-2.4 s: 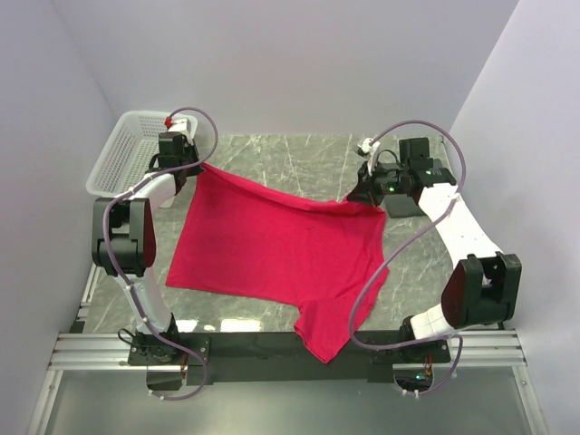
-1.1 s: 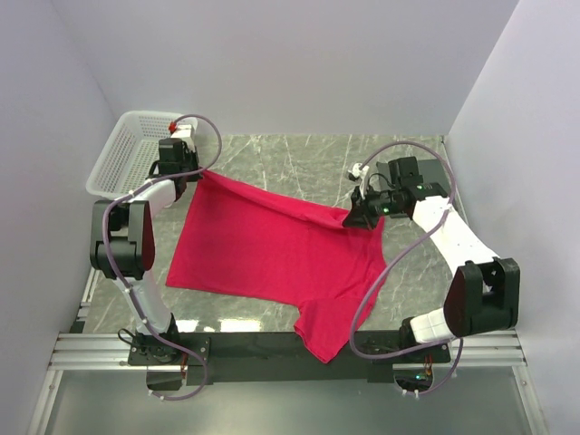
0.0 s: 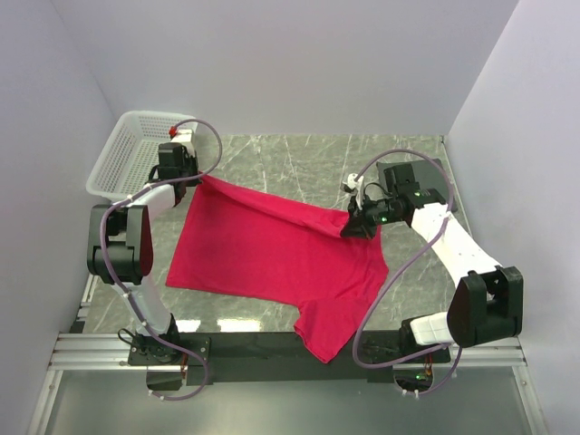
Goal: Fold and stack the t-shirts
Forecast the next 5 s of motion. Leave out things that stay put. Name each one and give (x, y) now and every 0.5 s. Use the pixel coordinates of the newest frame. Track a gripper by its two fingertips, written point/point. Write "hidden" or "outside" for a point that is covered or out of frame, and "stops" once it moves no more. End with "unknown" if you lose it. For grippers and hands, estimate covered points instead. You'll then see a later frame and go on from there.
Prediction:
robot's left gripper: (196, 173)/(196, 173) (196, 173)/(196, 173) (194, 175)/(196, 175) (182, 164)/(198, 163) (172, 168)/(191, 166) (168, 190)/(196, 181) (179, 200)/(205, 191) (182, 201)/(206, 192) (188, 202)/(211, 193) (192, 204)/(214, 194) (193, 203)/(214, 194)
robot's right gripper: (340, 234)/(340, 234) (340, 237)/(340, 237) (341, 238)/(341, 238) (341, 250)/(342, 248) (349, 231)/(352, 228) (359, 221)/(365, 221) (357, 219)/(361, 219) (365, 224)/(365, 224) (367, 239)/(372, 239) (371, 213)/(380, 213) (365, 219)/(372, 220)

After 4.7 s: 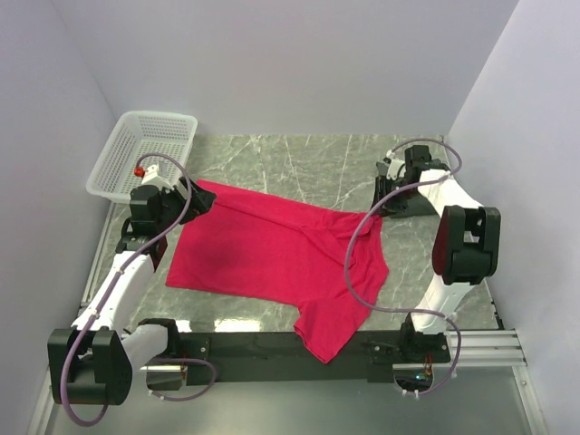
robot's right gripper: (370, 215)/(378, 216) (368, 221)/(370, 221) (376, 233)/(376, 233) (376, 236)/(383, 237) (382, 220)/(392, 221) (384, 221)/(384, 221) (392, 224)/(397, 225) (348, 215)/(355, 209) (331, 229)/(338, 224) (330, 231)/(330, 231) (308, 257)/(308, 257)

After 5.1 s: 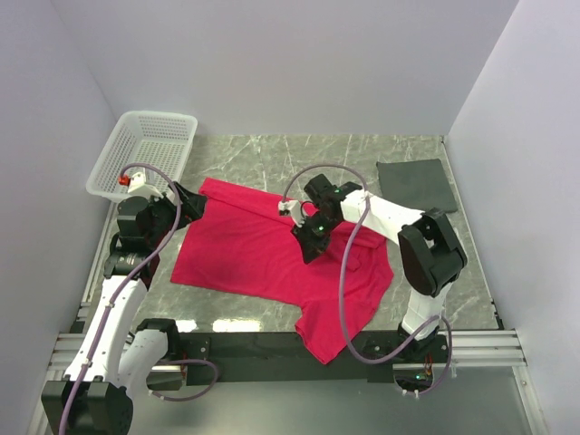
robot's right gripper: (306, 261)/(306, 260) (332, 233)/(339, 228) (332, 233)/(332, 233) (310, 257)/(312, 255) (312, 253)/(316, 247) (330, 261)/(335, 253) (330, 267)/(330, 267) (322, 276)/(323, 275) (344, 261)/(344, 261) (342, 274)/(342, 274) (342, 271)/(342, 271)

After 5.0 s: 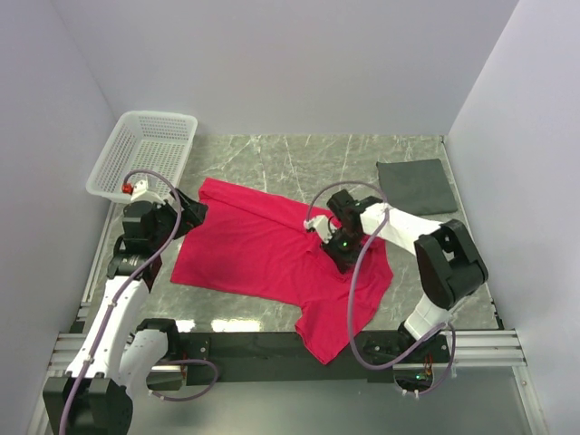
red t-shirt: (289, 258) (289, 258) (290, 258) (295, 253) (301, 247) (305, 242) stops
robot's left gripper: (183, 218)/(205, 206) (183, 258)/(203, 237) (179, 258)/(199, 238) (179, 254)/(199, 234) (182, 253)/(202, 234) (190, 274)/(208, 253) (201, 294)/(216, 277) (204, 292)/(206, 290) (195, 289)/(207, 272) (200, 281)/(200, 281) (203, 274)/(203, 274)
robot's right gripper: (342, 271)/(342, 271) (378, 220)/(388, 216) (382, 228)/(391, 229) (390, 204)/(390, 204) (390, 184)/(395, 183) (373, 226)/(378, 213) (375, 291)/(370, 277) (378, 300)/(372, 287) (381, 303)/(374, 291) (386, 308)/(377, 295) (382, 316)/(368, 305)

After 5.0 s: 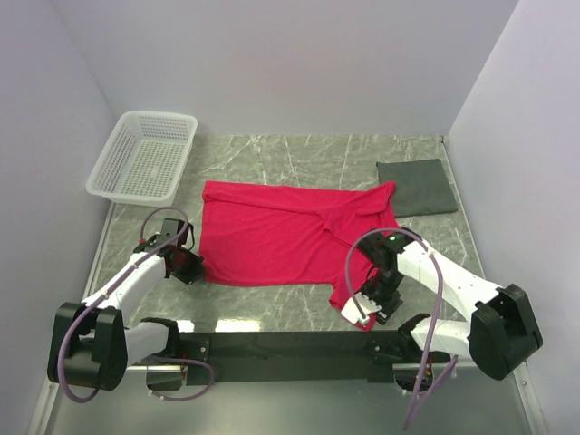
red t-shirt: (305, 242) (305, 242) (305, 242) (305, 242) (305, 242) (305, 241) (304, 240) (304, 239) (304, 237) (304, 231) (304, 225)
robot's left gripper: (203, 274)/(203, 274) (205, 273)/(205, 273) (205, 273)/(205, 273) (206, 275)/(206, 275) (206, 275)/(206, 275) (206, 275)/(206, 275) (206, 275)/(206, 275) (208, 268)/(208, 268) (204, 266)/(204, 266) (206, 251)/(206, 251) (205, 238)/(205, 238)
robot's right gripper: (381, 317)/(367, 307) (379, 328)/(363, 321) (373, 327)/(358, 322) (368, 327)/(358, 323) (371, 327)/(359, 323) (350, 311)/(342, 306) (340, 303)/(340, 303) (354, 285)/(354, 285) (378, 279)/(378, 279) (381, 258)/(381, 258) (381, 232)/(381, 232)

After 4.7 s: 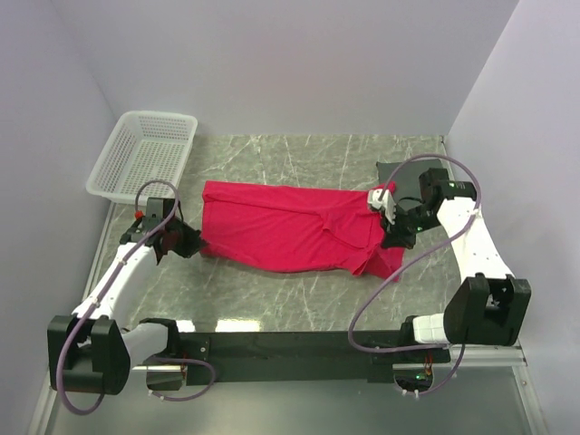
red t-shirt: (304, 228) (304, 224) (304, 222) (304, 220) stops
robot's left gripper: (206, 243)/(206, 243) (203, 228)/(203, 228) (205, 218)/(205, 218) (207, 214)/(207, 214) (208, 205)/(208, 205) (207, 205)/(217, 194) (197, 189)/(210, 178) (205, 232)/(215, 222) stops
robot's right gripper: (382, 246)/(382, 246) (381, 222)/(381, 222) (379, 217)/(379, 217) (378, 215)/(378, 215) (377, 215)/(377, 215) (377, 212)/(377, 212) (376, 212)/(376, 212) (374, 194)/(374, 194) (374, 183)/(374, 183) (364, 188)/(364, 188) (368, 189)/(371, 187)

